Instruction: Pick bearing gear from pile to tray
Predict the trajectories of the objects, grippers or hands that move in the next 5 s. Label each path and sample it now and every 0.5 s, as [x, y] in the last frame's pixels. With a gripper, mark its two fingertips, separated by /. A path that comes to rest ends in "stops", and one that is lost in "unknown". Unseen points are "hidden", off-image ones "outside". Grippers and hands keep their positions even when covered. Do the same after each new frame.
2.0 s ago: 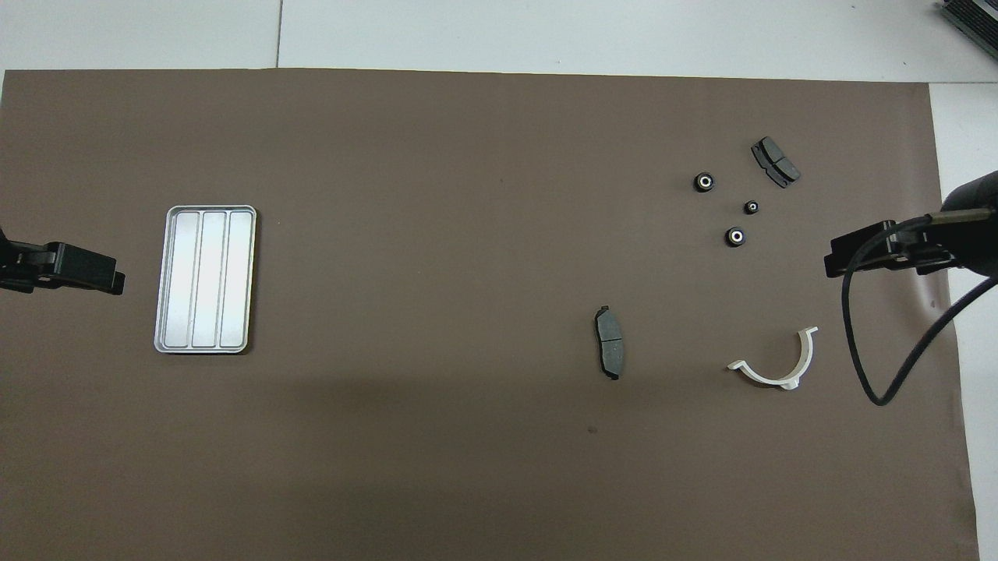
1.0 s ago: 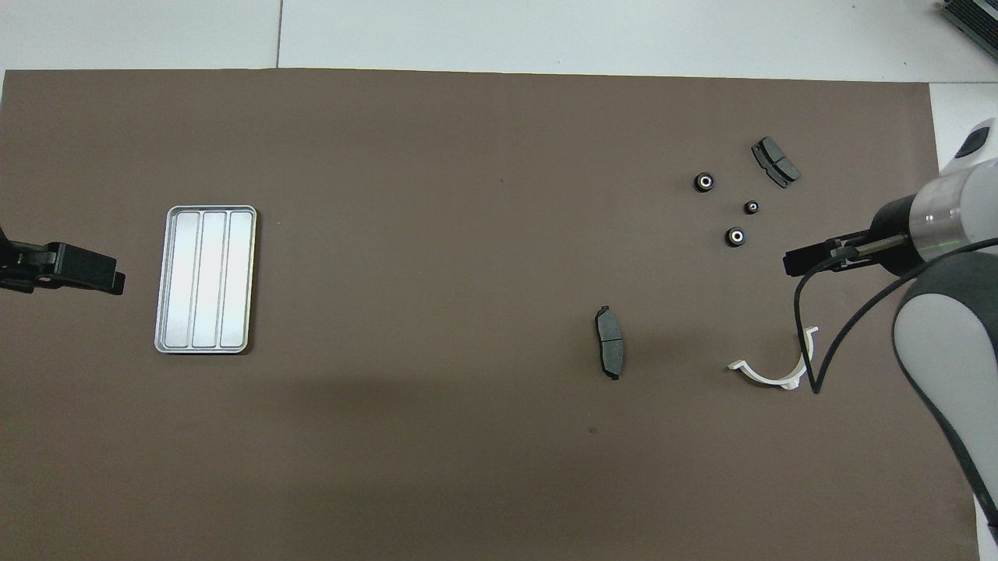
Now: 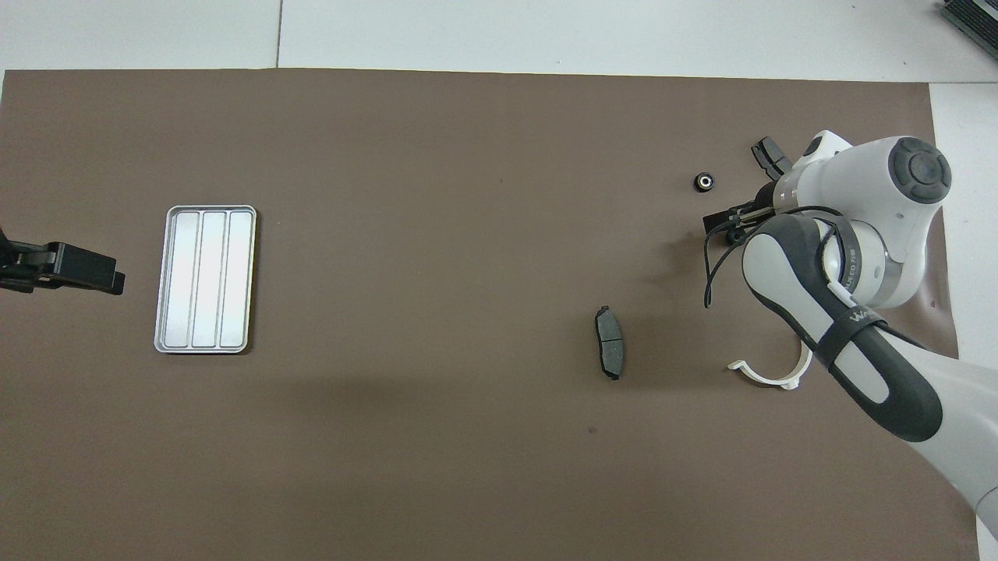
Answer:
black bearing gear: [734, 237] hidden [734, 237] [734, 237] [733, 234] [728, 228] hidden hidden hidden [440, 309] [440, 309]
robot's right gripper: [758, 214]/[709, 225] [748, 235]/[710, 245] [754, 238]/[724, 247] [752, 240]/[732, 245] [752, 241]/[734, 247] [698, 226]/[679, 231] [554, 261]/[534, 266] [468, 301]/[449, 306] [460, 304]/[427, 315] [550, 238]/[514, 251] [680, 188]/[645, 202]

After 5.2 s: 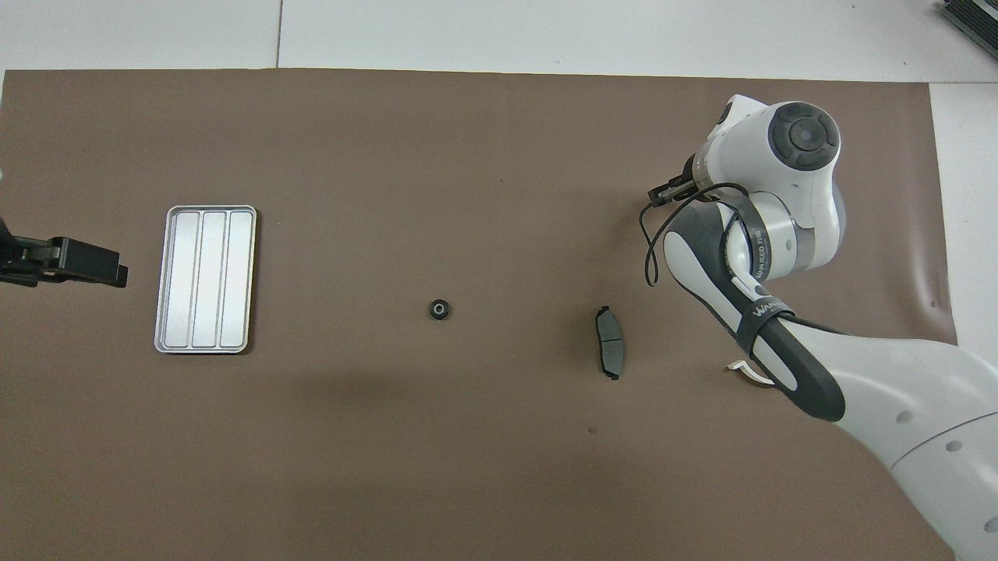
black bearing gear: [440, 309] [440, 309] [440, 309] hidden hidden hidden hidden hidden hidden [180, 271] [213, 292]
black bearing gear: hidden [703, 182] [703, 182] [703, 182] [703, 182] [701, 181] [697, 178] hidden hidden hidden [429, 266]
robot's left gripper: [117, 276]/[33, 276] [284, 269]/[214, 277] [420, 281]/[363, 304] [461, 293]/[412, 316] [456, 295]/[419, 314] [453, 299]/[424, 314] [447, 302]/[430, 311] [431, 293]/[412, 302] [276, 248]/[254, 256] [173, 273]/[151, 279] [227, 297]/[206, 302]
robot's right gripper: [695, 181]/[661, 195] [741, 168]/[707, 183] [732, 175]/[700, 188] [724, 180]/[695, 191] [718, 182]/[695, 191] [714, 182]/[696, 190] [703, 179]/[686, 186] [604, 191]/[586, 197] [492, 232]/[472, 238] [440, 263]/[419, 271] [485, 241]/[450, 253]

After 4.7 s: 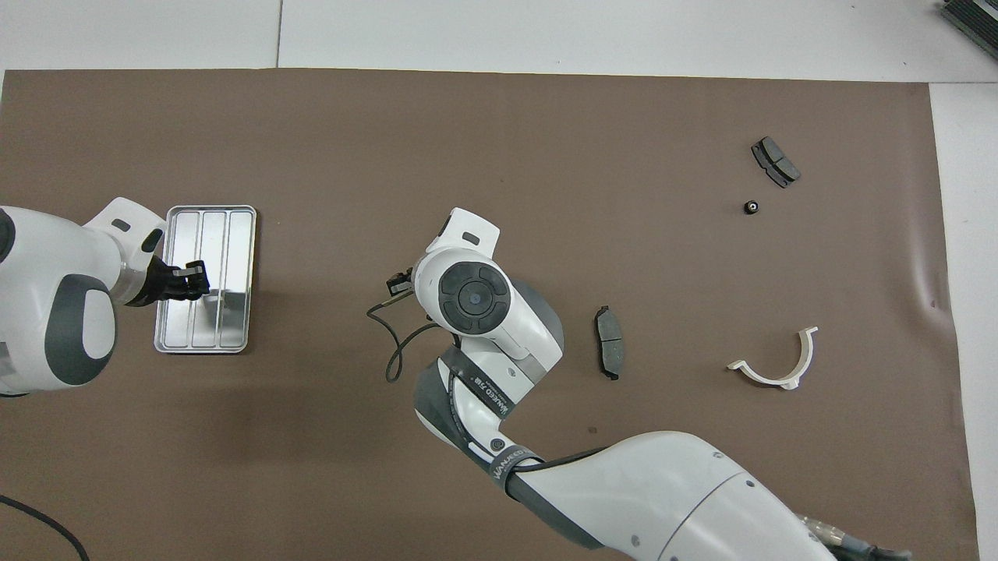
black bearing gear: [198, 282] [221, 297] [221, 302] hidden hidden [221, 302] [221, 302] hidden [221, 302] stops
black bearing gear: hidden [429, 266] [429, 266] [429, 266] hidden hidden hidden hidden [265, 217] [181, 254] [180, 287]
robot's left gripper: [200, 284]/[179, 290] [228, 296]/[207, 300] [239, 290]/[195, 297] [341, 256]/[285, 275] [451, 257]/[402, 281] [445, 257]/[408, 274] [443, 261]/[416, 274] [432, 262]/[414, 270] [287, 223]/[267, 231] [172, 258]/[150, 264] [187, 294]/[167, 300]
robot's right gripper: [442, 262]/[415, 272] [538, 213]/[504, 226] [665, 169]/[632, 183] [745, 165]/[713, 181] [762, 186]/[733, 198] [771, 201]/[746, 210] [766, 205]/[745, 212] [760, 208]/[748, 212] [728, 197]/[716, 201] [557, 229]/[543, 233] [430, 291]/[417, 295]

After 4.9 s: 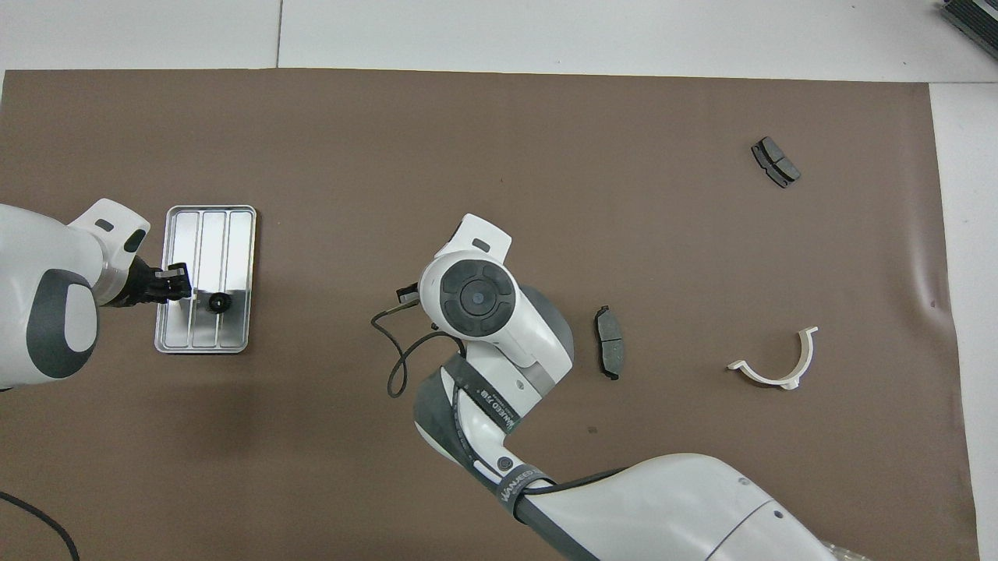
robot's left gripper: [183, 289]/[163, 294] [199, 288]/[154, 300] [235, 243]/[176, 257] [383, 266]/[329, 288] [424, 281]/[380, 301] [415, 291]/[390, 302] [416, 294]/[392, 305] [420, 297]/[398, 307] [415, 298]/[401, 304] [406, 290]/[393, 295] [243, 240]/[228, 244]
robot's right gripper: [446, 280]/[432, 285] [411, 298]/[395, 304] [454, 256]/[425, 263] [606, 202]/[572, 207] [759, 239]/[715, 240] [875, 309]/[813, 304] [897, 326]/[830, 316] [897, 302]/[812, 297] [877, 291]/[793, 291] [875, 293]/[791, 292] [884, 293]/[800, 291]

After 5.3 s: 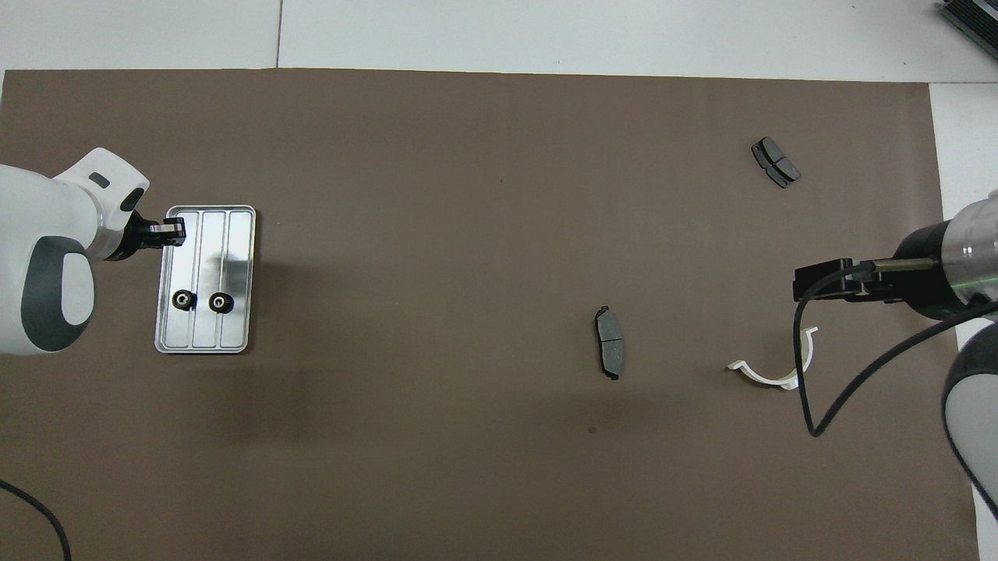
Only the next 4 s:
small black bearing gear: [176, 234] [210, 252] stops
robot's left gripper: [175, 237]/[159, 239] [213, 254]/[199, 256] [223, 240]/[175, 244] [202, 228]/[133, 230] [155, 258]/[73, 256] [126, 267]/[40, 269] [104, 270]/[12, 272] stops
robot's right gripper: [884, 293]/[800, 291] [884, 293]/[800, 291] [885, 288]/[801, 286] [900, 269]/[815, 266] [915, 242]/[831, 238] stops

